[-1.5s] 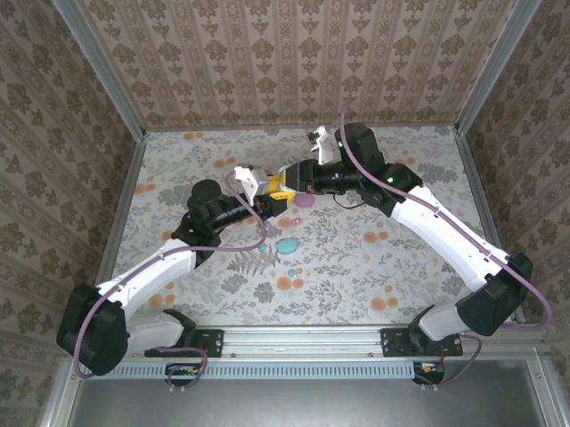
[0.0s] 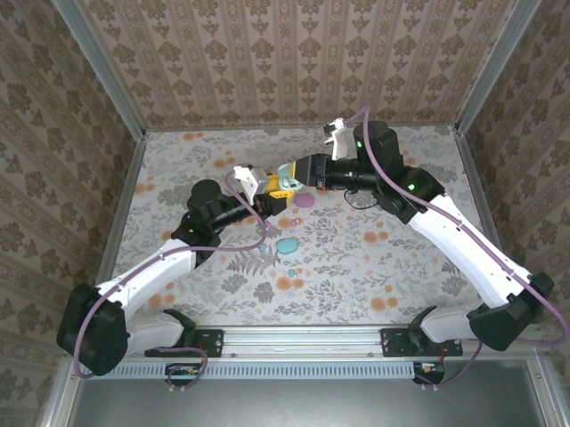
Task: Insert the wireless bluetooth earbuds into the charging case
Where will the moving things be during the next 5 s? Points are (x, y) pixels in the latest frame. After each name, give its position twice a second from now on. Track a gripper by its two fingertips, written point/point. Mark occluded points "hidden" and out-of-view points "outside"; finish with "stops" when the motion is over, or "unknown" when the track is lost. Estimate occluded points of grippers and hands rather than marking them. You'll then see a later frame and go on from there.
mint green charging case: (289, 178) (295, 179) (300, 181) (305, 182) (304, 179) (302, 176) (302, 176) (313, 180) (345, 193) (344, 213) (343, 211)
robot's left gripper: (287, 182)/(292, 191) (297, 184)/(301, 194) (302, 189)/(306, 199) (300, 183)/(305, 193) (299, 178)/(304, 188) (299, 175)/(303, 185) (299, 174)/(304, 184) (294, 171)/(306, 190) (272, 163)/(295, 186) (264, 166)/(288, 186) (261, 165)/(286, 184)
robot's right gripper: (291, 169)/(298, 170) (322, 157)/(332, 162) (309, 157)/(320, 164) (305, 166)/(315, 173) (302, 168)/(308, 177) (301, 168)/(304, 177) (303, 170)/(304, 177) (315, 171)/(317, 175) (352, 197)/(355, 202) (347, 207)/(350, 212) (345, 205)/(352, 212)

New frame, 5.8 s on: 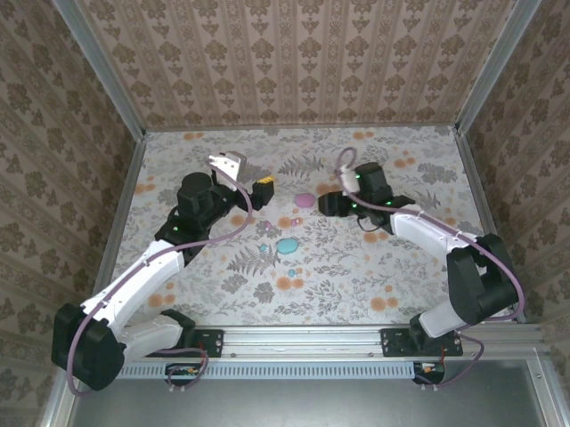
blue charging case: (287, 246) (287, 246) (287, 246) (286, 245) (286, 245) (286, 245) (281, 237) (301, 206) stops
robot's left gripper: (244, 165)/(271, 177) (211, 167)/(240, 172) (200, 174)/(230, 175) (194, 175)/(224, 175) (191, 176)/(221, 175) (191, 177)/(221, 176) (198, 175)/(225, 176) (257, 172)/(269, 192) (291, 195)/(292, 223) (296, 202)/(296, 223) (298, 204)/(299, 220)
robot's right gripper: (319, 202)/(333, 200) (296, 233)/(302, 218) (298, 244)/(300, 226) (292, 247)/(290, 229) (290, 254)/(287, 237) (290, 254)/(288, 239) (286, 244)/(287, 235) (302, 216)/(303, 206) stops

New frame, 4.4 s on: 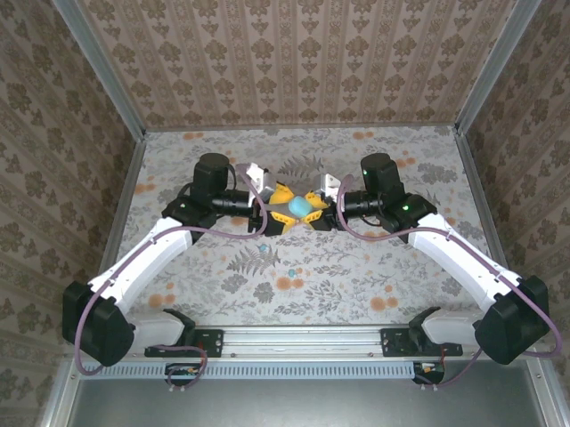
blue charging case: (300, 206) (300, 206) (300, 205) (300, 194) (293, 170) (292, 168) (292, 167) (293, 170) stops
robot's left gripper: (295, 201)/(295, 222) (297, 203)/(298, 219) (298, 206)/(298, 217) (296, 193)/(299, 202) (289, 170)/(294, 179) (289, 167)/(293, 176) (289, 167)/(293, 176) (291, 172)/(295, 181) (291, 174)/(296, 185) (290, 168)/(297, 181) (292, 168)/(299, 183)
robot's right gripper: (302, 217)/(302, 205) (301, 218)/(302, 206) (301, 218)/(302, 206) (306, 212)/(312, 193) (312, 170)/(321, 172) (296, 158)/(297, 170) (296, 162)/(296, 168) stops

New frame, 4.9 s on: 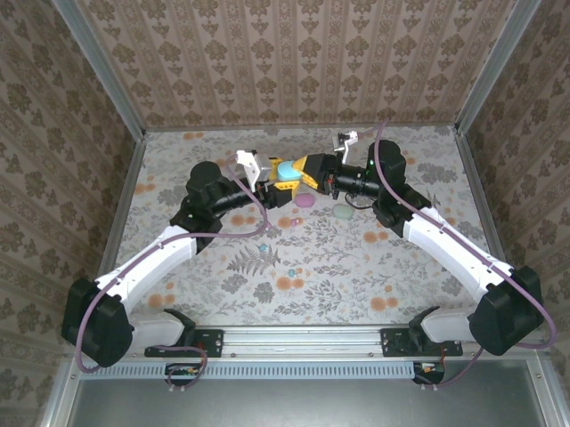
robot's right gripper: (295, 166)/(297, 171) (295, 167)/(297, 171) (295, 167)/(297, 172) (295, 163)/(296, 168) (295, 164)/(296, 169) (296, 163)/(298, 173) (310, 171)/(320, 173) (301, 171)/(312, 172) (301, 177)/(312, 177) (302, 169)/(314, 171) (307, 175)/(318, 173)

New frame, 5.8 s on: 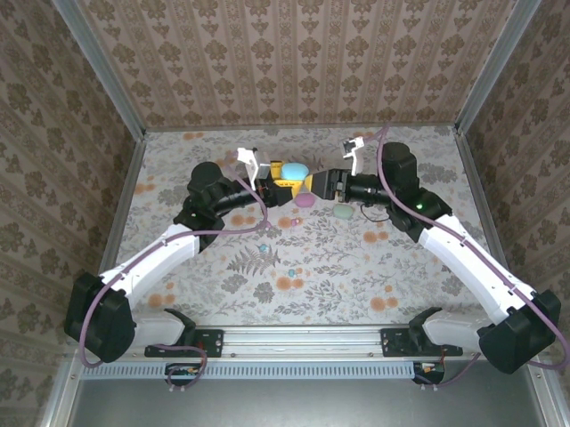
blue charging case: (295, 173) (277, 165) (259, 157) (241, 149) (230, 150) (226, 151) (227, 152) (227, 152) (232, 155) (237, 157) (243, 158)
blue earbud: (291, 273) (291, 273) (291, 273) (291, 273) (291, 273) (291, 273) (291, 273) (291, 273) (286, 246) (281, 220) (279, 200)
robot's left gripper: (297, 172)/(301, 182) (300, 178)/(303, 188) (289, 168)/(294, 177) (247, 154)/(253, 161) (229, 153)/(238, 160) (229, 154)/(238, 162) (230, 155)/(239, 163) (230, 156)/(239, 163) (234, 158)/(243, 165) (240, 160)/(248, 167) (248, 163)/(255, 171)
robot's right gripper: (306, 180)/(317, 180) (306, 169)/(317, 171) (318, 167)/(328, 167) (304, 225)/(312, 226) (286, 262)/(298, 260) (288, 270)/(298, 269) (289, 271)/(297, 270) (289, 272)/(295, 271) (287, 233)/(291, 234) (277, 200)/(277, 203) (277, 191)/(278, 195)

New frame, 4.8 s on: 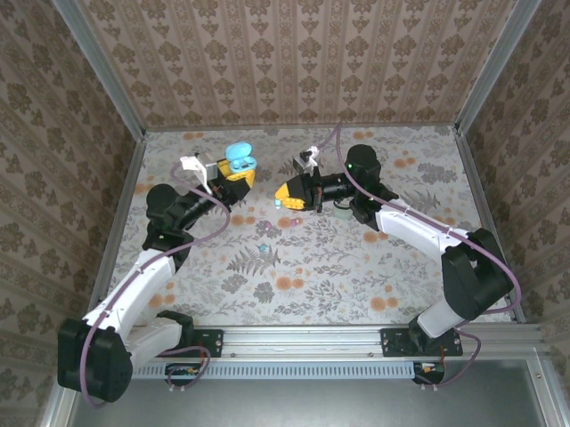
blue charging case: (240, 158) (247, 158) (249, 158) (249, 159) (268, 168) (279, 173) stops
blue earbud: (278, 204) (281, 194) (275, 193) (276, 194) (281, 186) (282, 181) (280, 180) (277, 179) stops
robot's left gripper: (244, 162)/(252, 170) (250, 163)/(257, 171) (253, 162)/(260, 171) (253, 163)/(259, 172) (269, 174)/(275, 184) (285, 177)/(289, 188) (286, 178)/(290, 189) (286, 177)/(290, 188) stops
robot's right gripper: (276, 196)/(277, 199) (280, 187)/(281, 191) (275, 186)/(276, 190) (275, 187)/(276, 191) (284, 172)/(285, 175) (282, 180)/(284, 181) (281, 173)/(283, 174) (276, 174)/(278, 175) (275, 170)/(278, 171) stops

